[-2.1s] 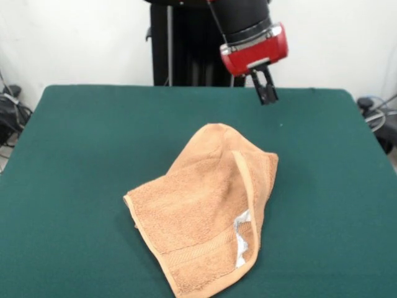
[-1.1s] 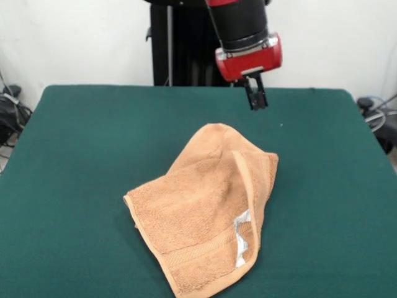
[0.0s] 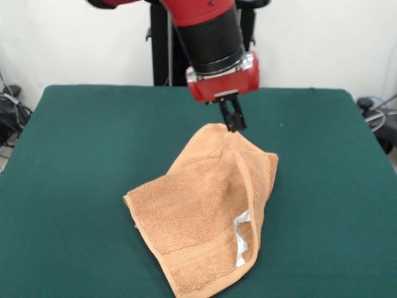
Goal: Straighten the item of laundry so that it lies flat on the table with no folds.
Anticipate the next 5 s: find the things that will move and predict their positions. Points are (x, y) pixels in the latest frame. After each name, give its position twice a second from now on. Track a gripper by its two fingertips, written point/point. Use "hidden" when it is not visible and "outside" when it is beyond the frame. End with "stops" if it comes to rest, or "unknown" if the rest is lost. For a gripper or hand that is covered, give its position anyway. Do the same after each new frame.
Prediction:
gripper: (242, 128)/(242, 128) (227, 144)/(227, 144) (228, 146)/(228, 146) (231, 152)/(231, 152) (231, 156)/(231, 156) (229, 157)/(229, 157) (219, 157)/(219, 157) (217, 157)/(217, 157) (232, 157)/(232, 157) (246, 155)/(246, 155) (252, 154)/(252, 154)

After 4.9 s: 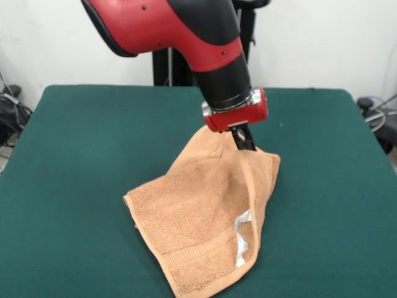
orange towel: (205, 210) (208, 210) (218, 210) stops
gripper: (251, 154)/(251, 154) (267, 170)/(267, 170) (270, 185)/(270, 185) (281, 184)/(281, 184) (290, 167)/(290, 167) (249, 158)/(249, 158) (235, 155)/(235, 155) (258, 151)/(258, 151) (271, 148)/(271, 148) (277, 144)/(277, 144) (260, 147)/(260, 147)

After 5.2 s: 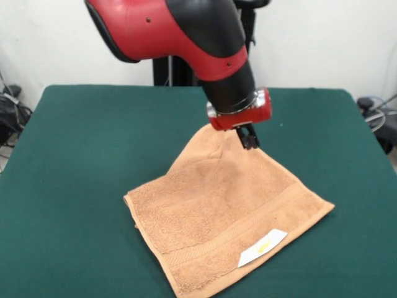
gripper: (255, 148)/(255, 148) (250, 159)/(250, 159) (250, 159)/(250, 159) (242, 160)/(242, 160) (248, 163)/(248, 163) (248, 163)/(248, 163) (249, 164)/(249, 164) stops

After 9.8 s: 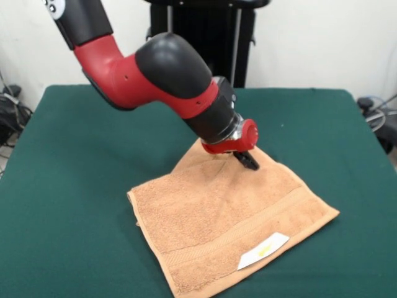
gripper: (254, 170)/(254, 170) (255, 171)/(255, 171) (256, 171)/(256, 171) (256, 171)/(256, 171) (256, 170)/(256, 170) (257, 170)/(257, 170) (257, 170)/(257, 170) (269, 167)/(269, 167) (294, 148)/(294, 148) (279, 145)/(279, 145) (272, 166)/(272, 166)

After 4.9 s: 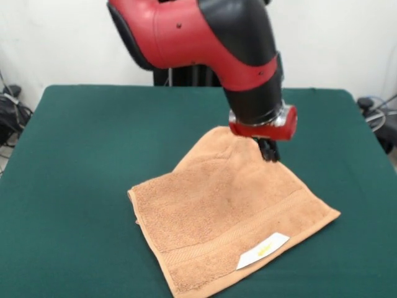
orange towel: (223, 211) (223, 211) (223, 211) (224, 211) (225, 212) (226, 212) (232, 215) (254, 225) (277, 232) (285, 233) (282, 231)
gripper: (273, 161)/(273, 161) (276, 189)/(276, 189) (293, 199)/(293, 199) (304, 205)/(304, 205) (308, 208)/(308, 208) (310, 209)/(310, 209) (312, 209)/(312, 209) (339, 221)/(339, 221) (391, 241)/(391, 241) outside (394, 239)/(394, 239)

